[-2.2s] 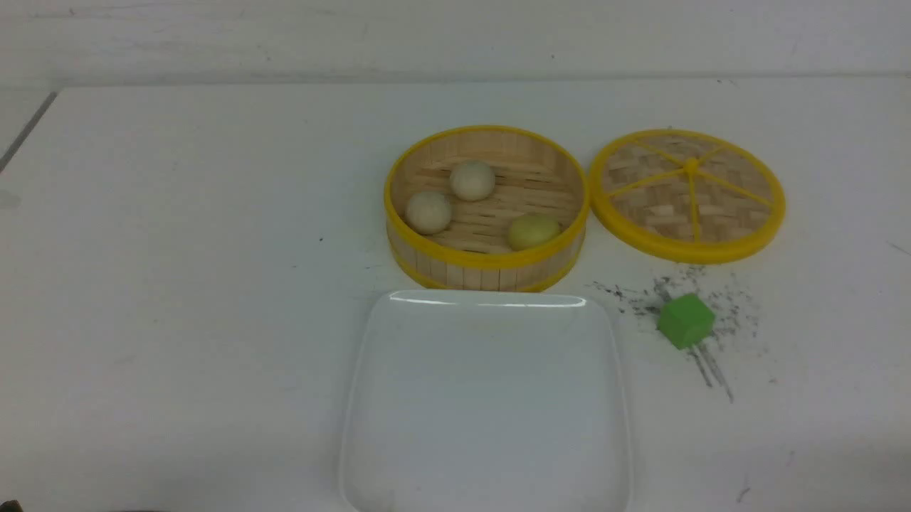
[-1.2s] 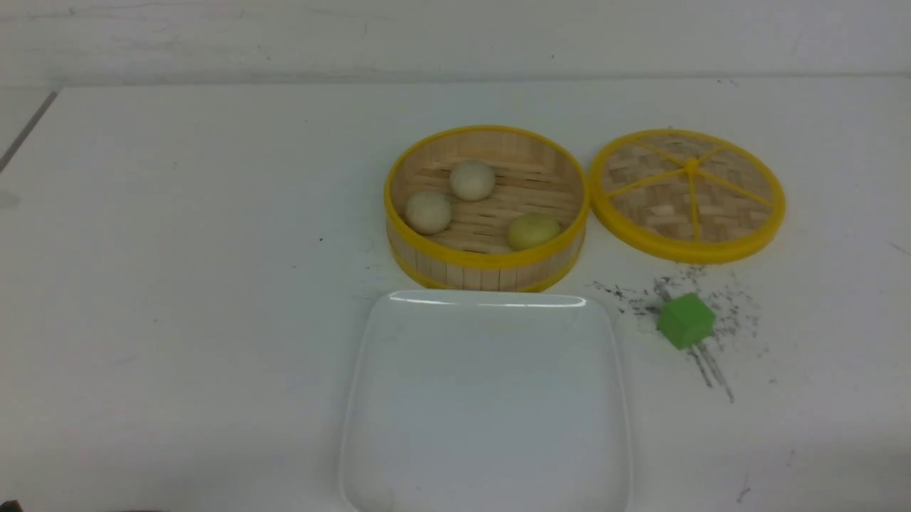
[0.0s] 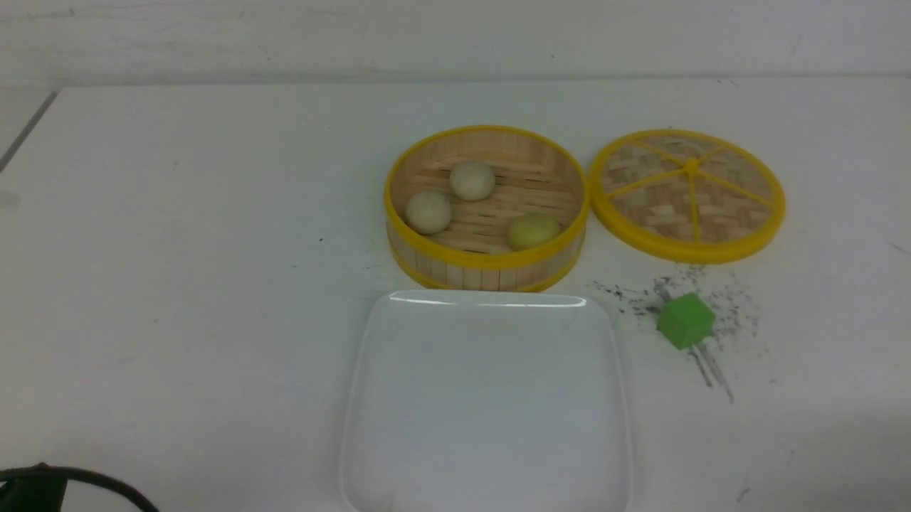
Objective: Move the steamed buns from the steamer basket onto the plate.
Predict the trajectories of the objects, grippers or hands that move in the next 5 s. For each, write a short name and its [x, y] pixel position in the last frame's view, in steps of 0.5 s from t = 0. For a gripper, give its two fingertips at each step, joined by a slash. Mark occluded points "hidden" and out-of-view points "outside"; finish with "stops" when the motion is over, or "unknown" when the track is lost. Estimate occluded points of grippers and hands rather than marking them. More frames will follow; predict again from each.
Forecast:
robot's left gripper: [8, 501]/[40, 485] outside/[3, 430] [65, 494]/[83, 474] [100, 508]/[122, 494] [116, 459]/[141, 455] [118, 366]/[147, 368] [206, 273]/[233, 276] [206, 290]/[232, 298] [199, 251]/[226, 256] [186, 239]/[215, 244] [166, 223]/[196, 227]
robot's right gripper: outside outside outside outside outside outside [768, 223]/[789, 213] [672, 166]/[689, 157] [631, 188]/[646, 175] [652, 159]/[671, 155] [591, 188]/[600, 200]

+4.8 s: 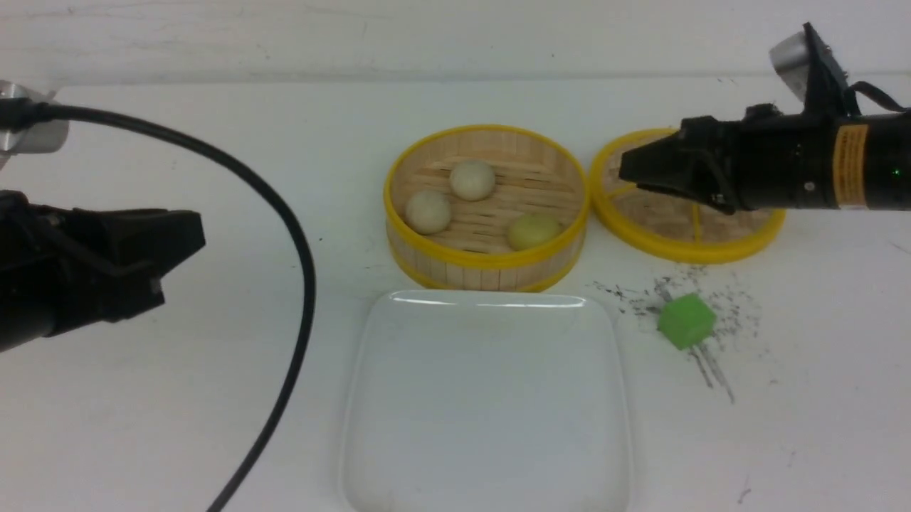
robot's left gripper: [170, 225]/[199, 229] [164, 221]/[194, 226] [157, 215]/[188, 220] [157, 214]/[188, 220] [149, 204]/[180, 209] [148, 197]/[179, 201] [148, 195]/[179, 199] [149, 194]/[180, 198] [147, 192]/[179, 197] [136, 185]/[168, 190] [131, 179]/[163, 182]
robot's right gripper: [621, 164]/[635, 173] [586, 207]/[591, 212] [604, 239]/[605, 220] [672, 219]/[685, 200] [667, 163]/[684, 160] [686, 25]/[686, 48] [640, 123]/[649, 132] [709, 195]/[729, 185] [728, 107]/[751, 94] [647, 108]/[667, 92] [621, 99]/[641, 96]

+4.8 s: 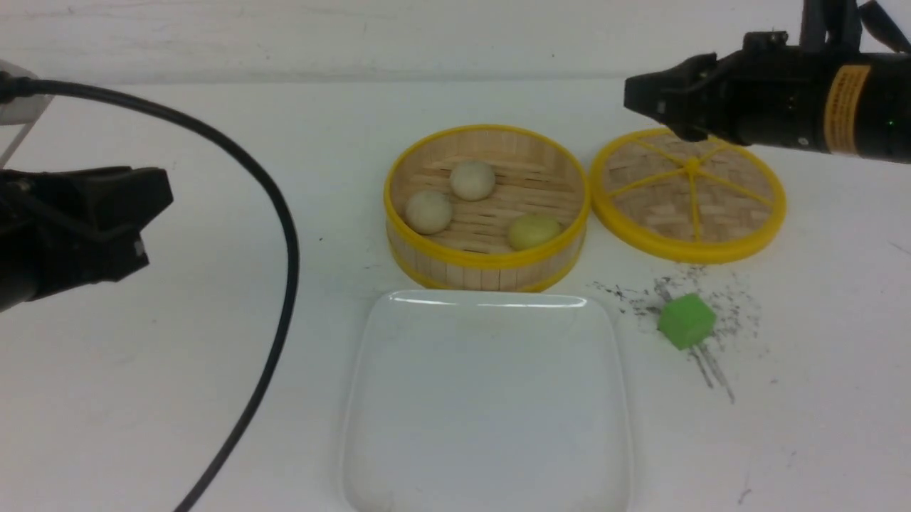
robot's left gripper: [133, 181]/[165, 184] [124, 175]/[157, 179] [123, 174]/[156, 178] [123, 174]/[155, 177] [122, 174]/[155, 177] [117, 171]/[150, 174] [104, 165]/[138, 167] [98, 158]/[132, 159] stops
robot's right gripper: [625, 91]/[645, 89] [621, 125]/[635, 99] [659, 104]/[670, 73] [682, 66]/[701, 39] [606, 44]/[624, 24] [570, 106]/[588, 101] [568, 157]/[583, 154] [571, 165]/[584, 163] [551, 210]/[552, 193] [578, 176]/[589, 161] [542, 137]/[556, 123]

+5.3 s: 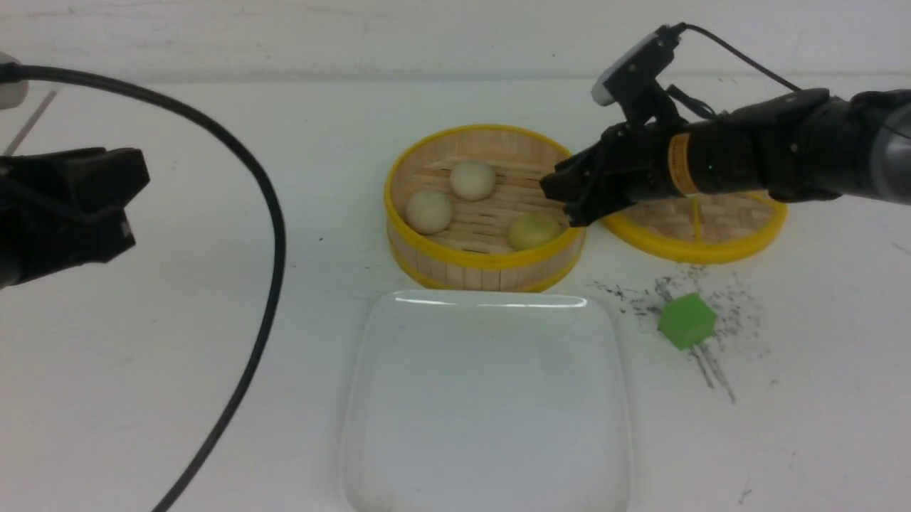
yellow steamed bun: [534, 233] [534, 233] [534, 233] [536, 231] [539, 223] [548, 177] [563, 222] [546, 308] [530, 394] [517, 474] [519, 466]
robot's left gripper: [107, 161]/[141, 164] [109, 162]/[143, 165] [113, 163]/[147, 167] [113, 163]/[147, 167] [113, 163]/[147, 167] [113, 163]/[147, 167] [103, 159]/[137, 162] [102, 158]/[136, 161] [104, 159]/[138, 162] [154, 186]/[183, 187] [284, 214]/[299, 215]
robot's right gripper: [542, 187]/[556, 174] [534, 208]/[546, 195] [517, 233]/[529, 220] [526, 230]/[537, 218] [532, 223]/[532, 223] [539, 147]/[539, 147] [560, 205]/[560, 205] [518, 384]/[519, 383] [515, 389]/[519, 382] [514, 392]/[535, 355] [523, 367]/[548, 332]

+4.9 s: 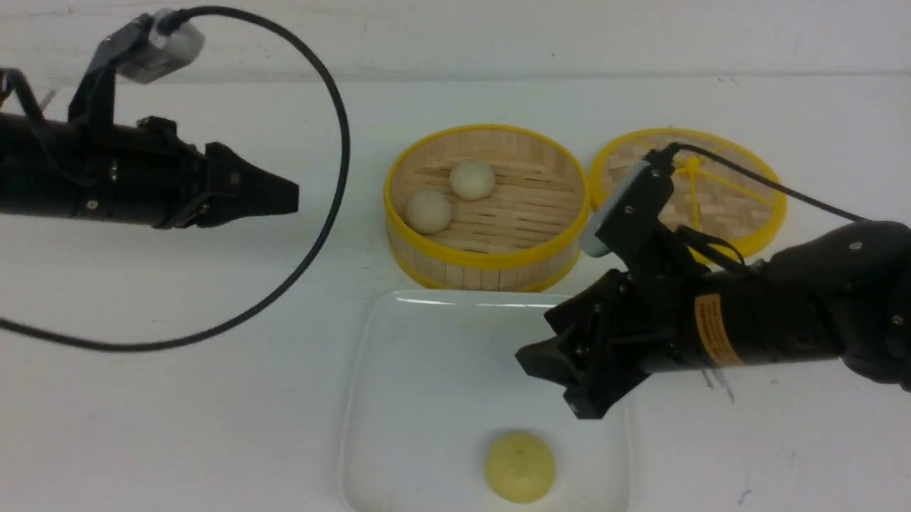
white steamed bun: [428, 212] [428, 212] [428, 212] [428, 212] [428, 212] [436, 196] [394, 283] [425, 401] [404, 427] [400, 435] [396, 443]
robot's left gripper: [280, 201]/[297, 200] [344, 193]/[359, 203] [393, 191]/[411, 206] [414, 166]/[431, 181] [426, 199]/[441, 213] [438, 183]/[440, 184] [403, 261]/[404, 262] [434, 386]/[436, 387] [409, 403]/[412, 406] [394, 373]/[429, 399] [423, 267]/[460, 295]
robot's right gripper: [521, 362]/[545, 326] [541, 404]/[565, 368] [538, 420]/[561, 383] [538, 421]/[560, 384] [537, 422]/[560, 385] [536, 424]/[558, 387] [536, 424]/[558, 387] [532, 433]/[552, 395] [538, 422]/[558, 388] [565, 345]/[591, 312] [659, 321]/[691, 280]

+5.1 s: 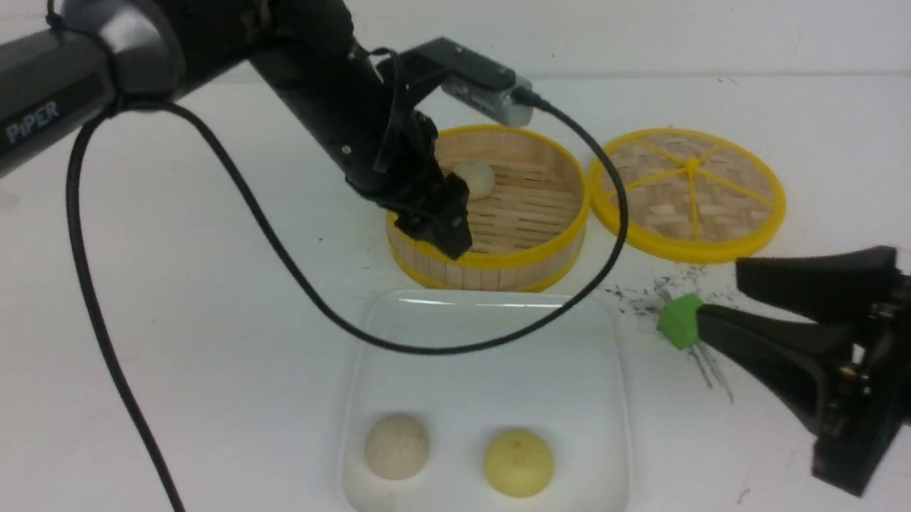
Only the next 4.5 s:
white steamed bun: [473, 179] [473, 179] [473, 179] [473, 179] [473, 179] hidden hidden [445, 175] [438, 245] [430, 315]
robot's left gripper: [425, 221]/[462, 252] [425, 59]/[463, 99] [435, 128]/[470, 162] [444, 135]/[479, 167] [461, 140]/[497, 166] [460, 163]/[495, 189] [455, 164]/[457, 165] [450, 137]/[452, 138] [438, 133]/[440, 134] [458, 280]/[461, 281]
robot's right gripper: [696, 319]/[729, 276] [766, 433]/[793, 379] [768, 463]/[793, 406] [765, 473]/[788, 415] [764, 474]/[788, 416] [763, 478]/[786, 420] [763, 481]/[785, 422] [764, 478]/[784, 424] [764, 478]/[784, 424] [761, 491]/[780, 434]

